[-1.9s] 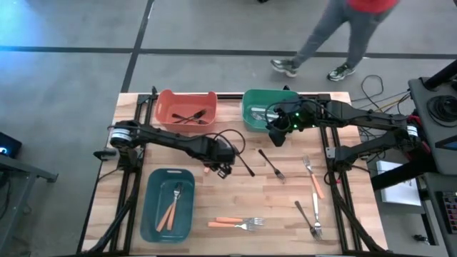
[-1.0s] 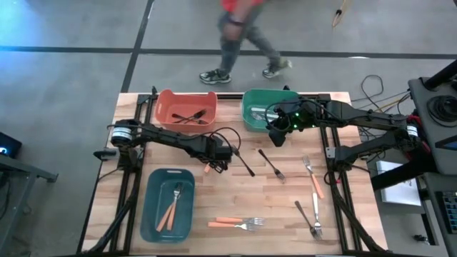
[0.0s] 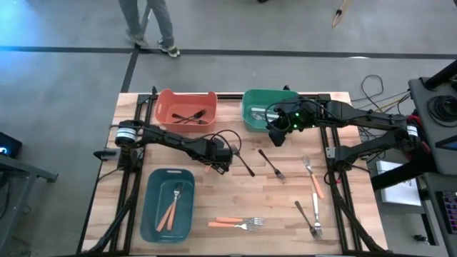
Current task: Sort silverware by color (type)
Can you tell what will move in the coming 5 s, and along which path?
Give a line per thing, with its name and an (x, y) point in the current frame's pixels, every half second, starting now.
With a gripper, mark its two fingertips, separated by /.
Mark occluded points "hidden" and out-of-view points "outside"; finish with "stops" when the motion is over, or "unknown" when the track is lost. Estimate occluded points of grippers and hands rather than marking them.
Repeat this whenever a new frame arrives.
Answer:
orange-handled fork: (215, 155) (215, 154) (211, 152) (205, 156) (188, 176) (166, 202) (159, 210) (163, 208) stops
robot's left gripper: (210, 156)/(215, 160) (212, 160)/(213, 161) (207, 159)/(208, 160) (206, 159)/(207, 160) (184, 178)/(186, 179) (152, 215)/(153, 216) (153, 216)/(155, 216) (159, 212)/(161, 212) (160, 207)/(162, 207) (162, 206)/(164, 207) (163, 208)/(166, 208)

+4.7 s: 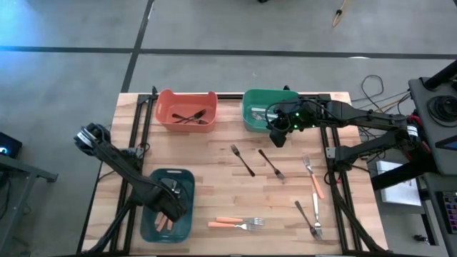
robot's left gripper: (162, 207)/(165, 207) (163, 208)/(166, 208) (163, 208)/(166, 208) (164, 209)/(168, 211) (168, 206)/(171, 208) (178, 182)/(180, 184) (179, 151)/(179, 151) (207, 145)/(207, 145) (197, 128)/(197, 128) (189, 114)/(189, 114) (186, 109)/(186, 109)
robot's right gripper: (266, 127)/(267, 125) (266, 127)/(267, 125) (266, 127)/(267, 125) (266, 127)/(267, 125) (262, 124)/(264, 123) (260, 127)/(261, 125) (255, 128)/(255, 127) (252, 129)/(253, 128) (247, 142)/(249, 141) (251, 165)/(252, 164) (248, 165)/(250, 164)

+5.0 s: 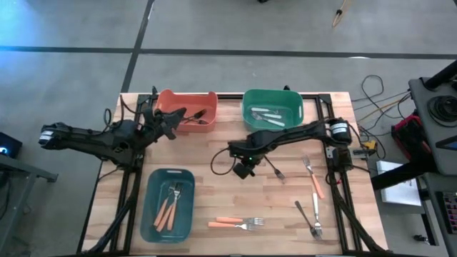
black fork: (243, 161) (243, 161) (243, 160) (244, 158) (241, 151) (225, 127) (223, 132) (222, 134) (222, 133) (218, 129) (208, 118)
robot's left gripper: (186, 109)/(186, 109) (184, 104)/(184, 104) (183, 103)/(183, 103) (184, 104)/(184, 104) (190, 112)/(190, 113) (211, 125)/(211, 134) (226, 126)/(227, 135) (226, 127)/(226, 130) (226, 126)/(226, 127) (224, 122)/(224, 122) (213, 108)/(213, 108)
robot's right gripper: (248, 165)/(250, 164) (239, 157)/(244, 153) (239, 161)/(243, 156) (243, 161)/(243, 161) (238, 149)/(238, 149) (223, 126)/(223, 126) (219, 132)/(219, 132) (219, 133)/(219, 133) (219, 135)/(219, 131) (222, 139)/(222, 132) (230, 136)/(231, 130)

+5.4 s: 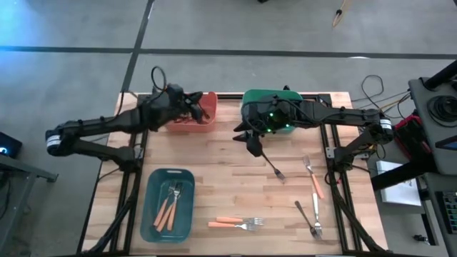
black fork: (198, 104) (189, 107) (193, 115) stops
robot's left gripper: (202, 92)/(202, 92) (188, 94)/(188, 94) (188, 104)/(188, 104) (196, 101)/(196, 101) (214, 112)/(214, 112) (225, 131)/(225, 131) stops
robot's right gripper: (234, 139)/(234, 132) (235, 121)/(236, 114) (236, 105)/(239, 100) (235, 106)/(238, 101) (240, 114)/(242, 111) (259, 145)/(261, 142) (267, 162)/(269, 160) (275, 167)/(277, 165) (278, 167)/(281, 164) (273, 164)/(278, 160) (269, 162)/(273, 159)

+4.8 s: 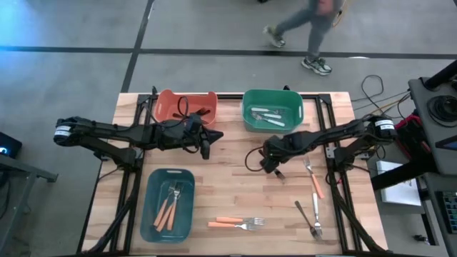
black fork: (272, 166) (273, 165) (273, 165) (271, 161) (256, 146) (249, 138) stops
robot's left gripper: (223, 134)/(223, 134) (223, 133)/(223, 133) (223, 132)/(223, 132) (224, 137)/(224, 137) (227, 134)/(228, 139) (230, 132)/(231, 141) (239, 125)/(239, 134) (255, 127)/(255, 134) (255, 128)/(255, 128) stops
robot's right gripper: (270, 162)/(274, 159) (268, 163)/(273, 160) (272, 166)/(274, 164) (268, 164)/(269, 164) (252, 148)/(252, 148) (247, 134)/(247, 134) stops

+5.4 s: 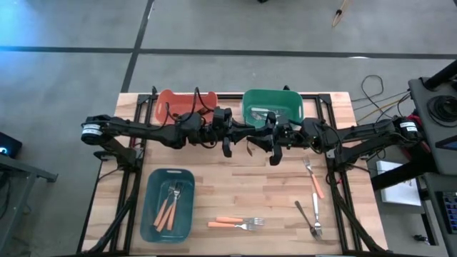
black fork: (247, 138) (231, 122) (196, 104) (181, 100) (182, 101) (184, 102) (185, 104) (186, 106) (186, 110) (186, 114) (186, 117)
robot's left gripper: (255, 129)/(255, 129) (247, 119)/(247, 119) (196, 92)/(196, 92) (189, 99)/(189, 99) (191, 102)/(191, 102) (193, 106)/(193, 106) (193, 108)/(193, 109) (194, 110)/(194, 110) (194, 110)/(194, 110) (194, 109)/(194, 110) (200, 105)/(200, 107)
robot's right gripper: (246, 137)/(246, 133) (249, 134)/(250, 128) (251, 129)/(253, 123) (251, 126)/(253, 121) stops

